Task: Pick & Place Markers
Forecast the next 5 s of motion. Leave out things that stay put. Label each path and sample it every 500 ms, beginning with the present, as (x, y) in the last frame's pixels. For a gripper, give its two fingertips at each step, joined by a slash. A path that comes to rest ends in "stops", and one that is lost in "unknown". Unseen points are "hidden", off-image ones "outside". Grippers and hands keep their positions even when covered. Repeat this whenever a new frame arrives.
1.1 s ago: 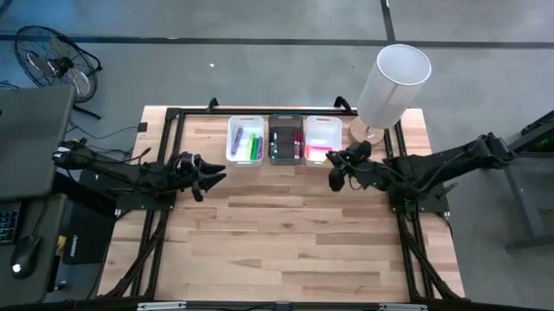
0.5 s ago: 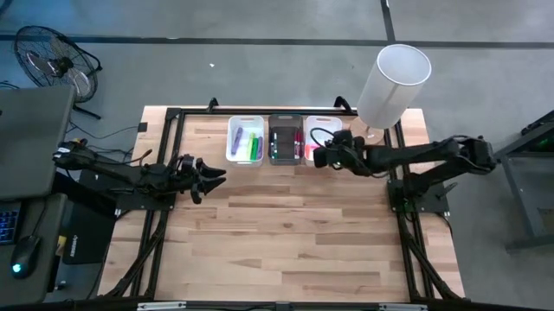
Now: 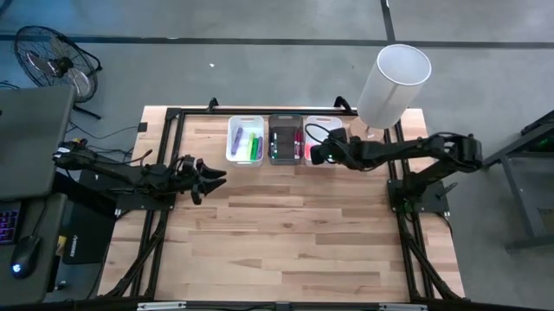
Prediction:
robot's left gripper: (226, 173)/(226, 180) (227, 175)/(226, 182) (227, 175)/(226, 182) (223, 172)/(222, 179) (224, 165)/(223, 172) (225, 165)/(223, 171) (225, 165)/(223, 171) (224, 160)/(224, 165) (224, 160)/(224, 165) (225, 165)/(225, 170) (225, 166)/(226, 171)
robot's right gripper: (323, 144)/(325, 143) (319, 146)/(325, 144) (314, 148)/(320, 146) (320, 164)/(323, 160) (330, 177)/(333, 174) (330, 184)/(332, 181) (349, 162)/(350, 160) (373, 150)/(374, 147) (366, 174)/(365, 169) (343, 190)/(342, 186) (343, 183)/(343, 181)

